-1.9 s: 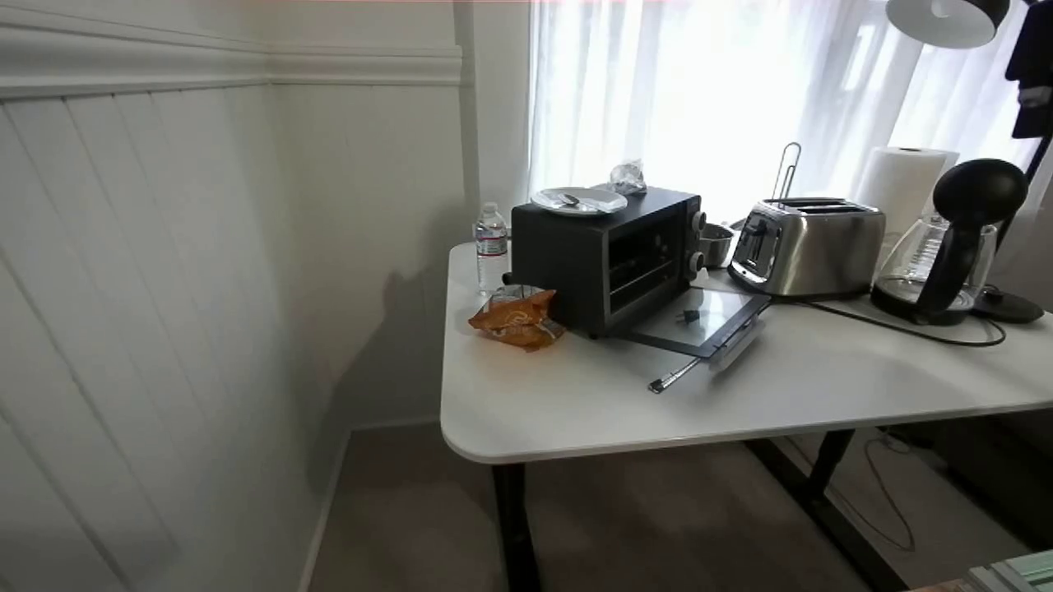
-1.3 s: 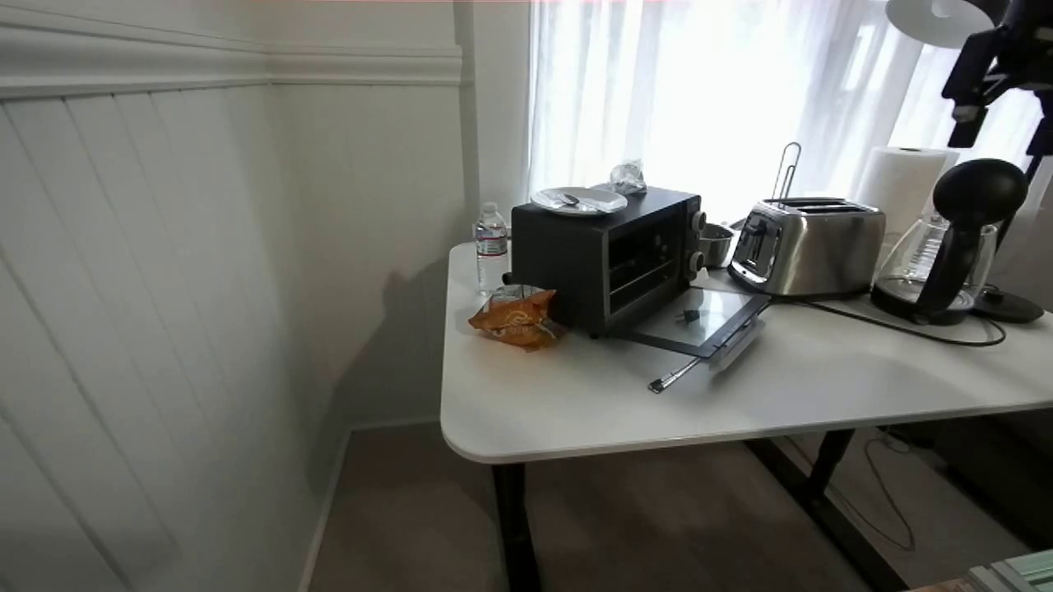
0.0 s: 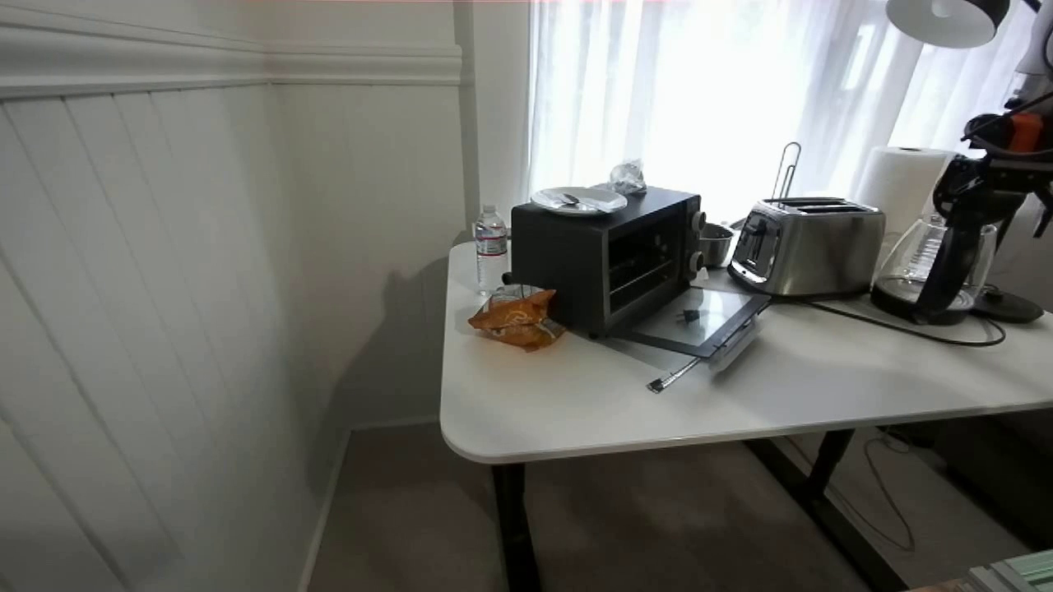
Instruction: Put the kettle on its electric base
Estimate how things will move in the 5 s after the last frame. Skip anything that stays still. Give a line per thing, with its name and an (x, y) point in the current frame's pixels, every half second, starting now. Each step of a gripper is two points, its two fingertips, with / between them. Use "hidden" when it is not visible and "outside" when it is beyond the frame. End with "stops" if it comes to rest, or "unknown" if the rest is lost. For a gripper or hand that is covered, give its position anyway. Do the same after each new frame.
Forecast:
gripper: (1031, 236)/(956, 225) (1030, 240)/(955, 229) (1026, 239)/(952, 227) (1005, 241)/(935, 227) (1011, 248)/(942, 235) (999, 253)/(934, 241) (990, 254)/(938, 246) (974, 257)/(945, 252) (974, 257)/(945, 252) (972, 242)/(944, 237) (975, 227)/(947, 222)

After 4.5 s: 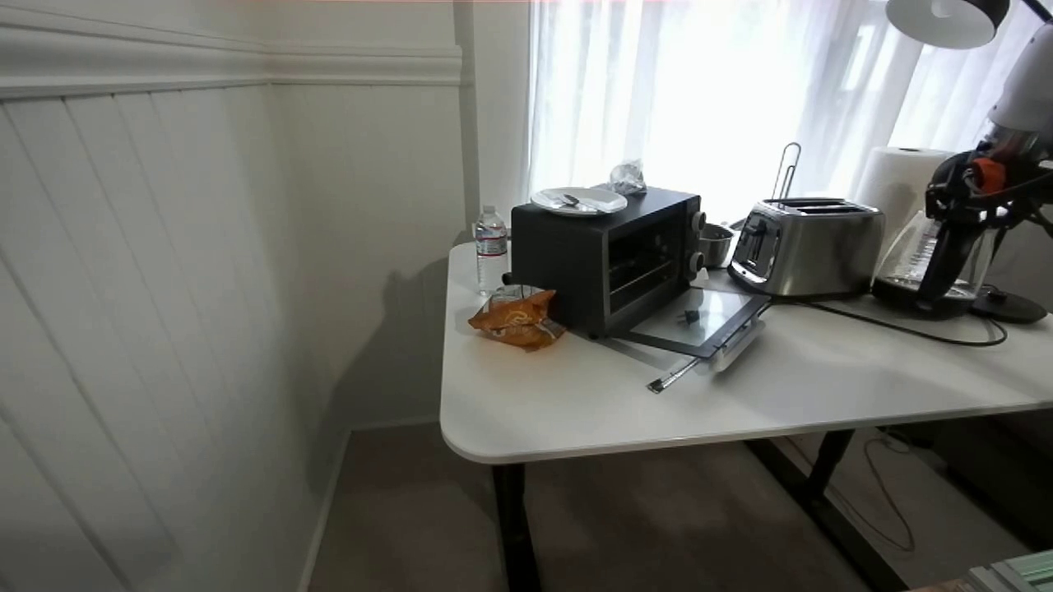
gripper: (972, 241)/(944, 236) (975, 227)/(948, 222) (977, 230)/(949, 226) (978, 258)/(949, 253) (975, 267)/(942, 261) (989, 252)/(927, 241) (989, 241)/(929, 231) (1001, 251)/(944, 244) (990, 262)/(944, 255) (975, 262)/(946, 258) (970, 258)/(941, 253)

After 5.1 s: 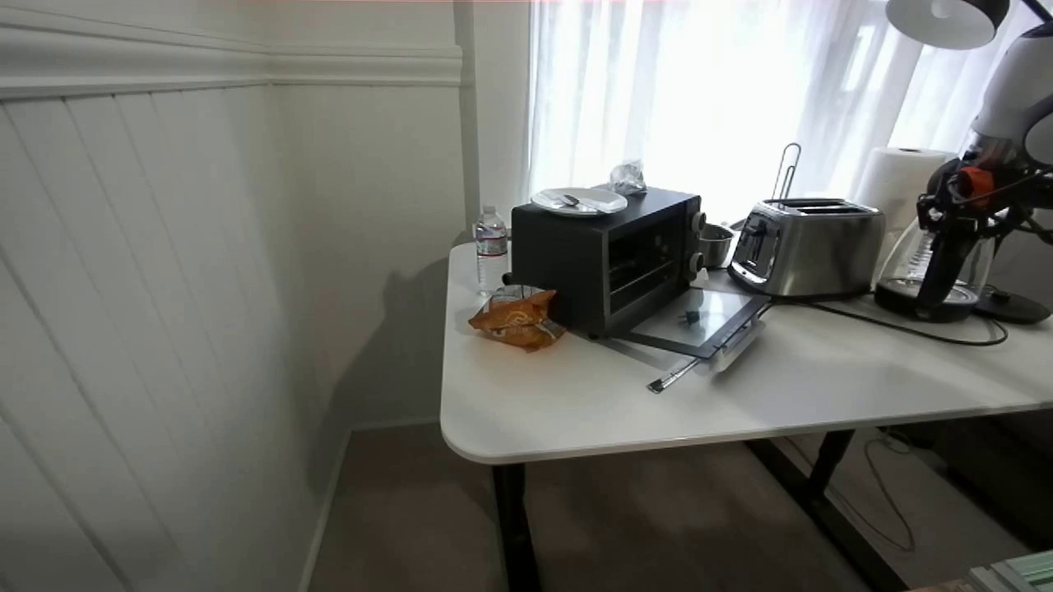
glass kettle with black handle and lid: (944, 247) (943, 238) (949, 233) (953, 228) (973, 212) (996, 199) (1014, 197) (1020, 197) (1020, 200) stops
gripper: (968, 252)/(939, 247) (969, 239)/(941, 235) (977, 225)/(949, 221) (981, 213)/(953, 209) (994, 201)/(966, 196) (1026, 173)/(998, 168) (1045, 173)/(1016, 169) (1051, 173)/(1024, 169) (1049, 183)/(1020, 179) (1045, 195)/(1016, 190) outside/(1026, 178)

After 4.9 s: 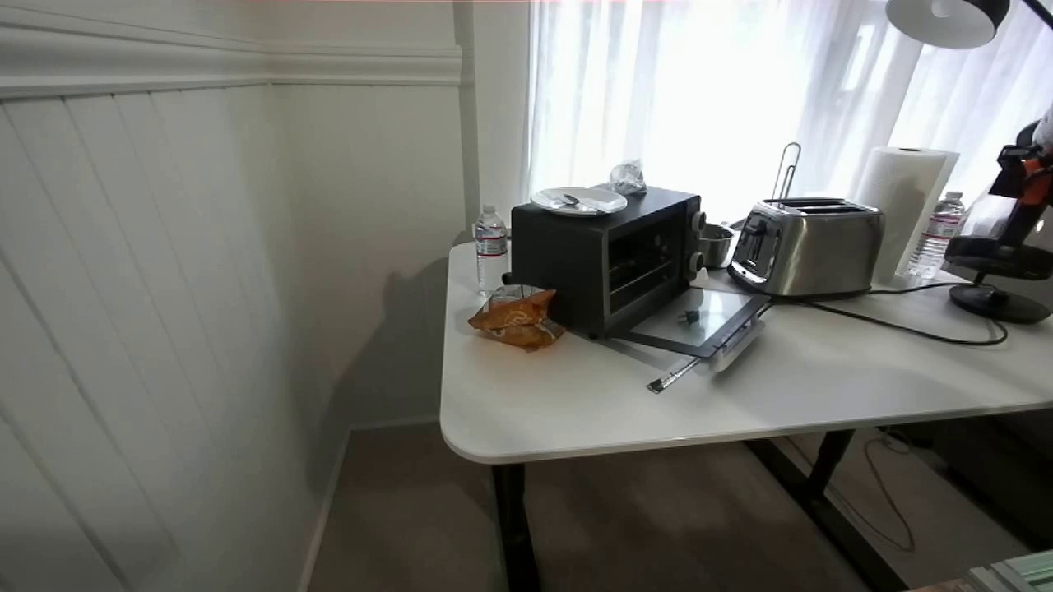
glass kettle with black handle and lid: (1018, 206) (1026, 211) (1033, 217) (1033, 221) (1030, 222) (1027, 224) (1024, 226) (1020, 231) (1017, 235) stops
gripper: (1051, 185)/(1023, 180) outside/(1031, 184) outside/(1036, 197) outside/(1034, 201) outside/(1026, 203) outside/(1026, 206) outside/(1025, 215) outside/(1025, 217) (1047, 230)/(1018, 229) outside/(1025, 230) outside/(1032, 238)

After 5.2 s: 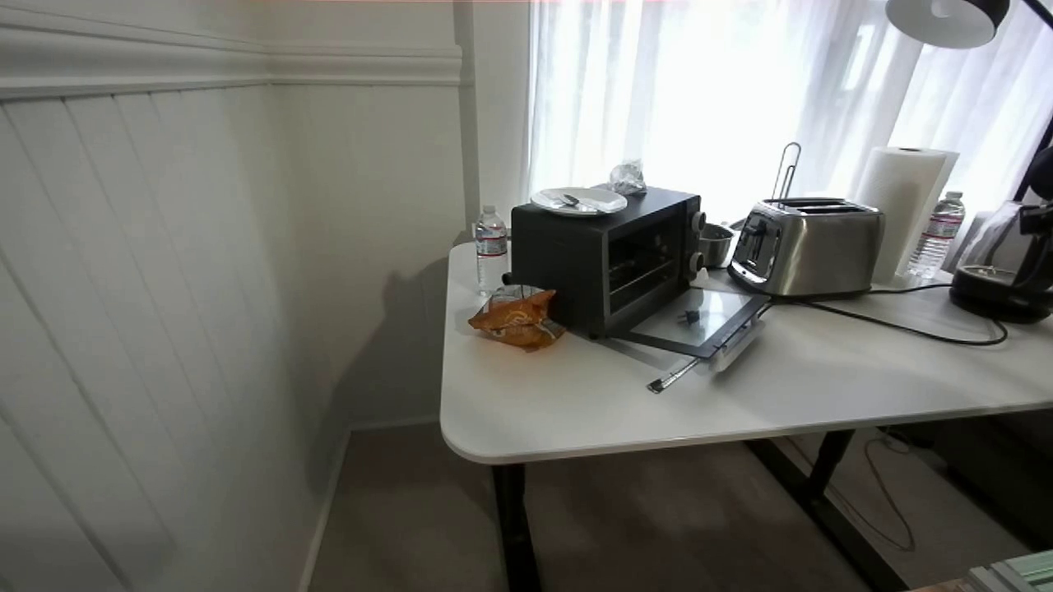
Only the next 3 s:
gripper: outside/(1036, 240) outside/(1044, 249) outside/(1041, 251) outside/(1039, 250) outside/(1046, 281) outside/(1024, 287) outside/(1009, 252)

